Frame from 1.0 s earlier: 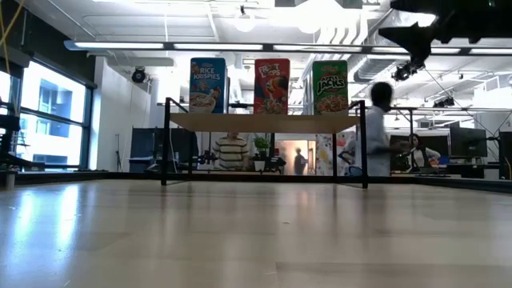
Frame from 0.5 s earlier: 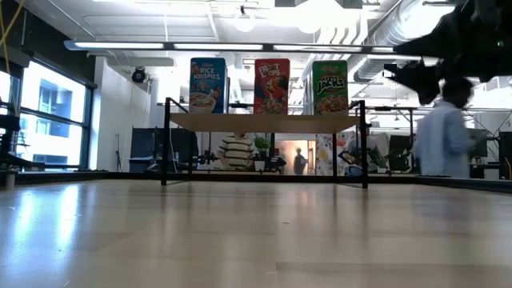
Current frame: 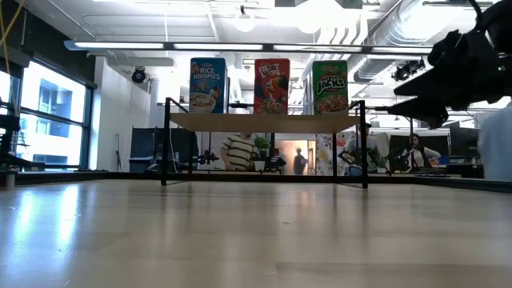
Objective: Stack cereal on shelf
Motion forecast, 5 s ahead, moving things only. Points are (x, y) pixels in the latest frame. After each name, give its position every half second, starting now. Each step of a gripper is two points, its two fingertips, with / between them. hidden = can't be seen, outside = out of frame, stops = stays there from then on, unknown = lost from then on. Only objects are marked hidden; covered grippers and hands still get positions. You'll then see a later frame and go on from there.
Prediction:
robot's left gripper: outside outside outside outside outside outside (149, 22)/outside (144, 54)/(131, 35) (141, 76)/(127, 59) stops

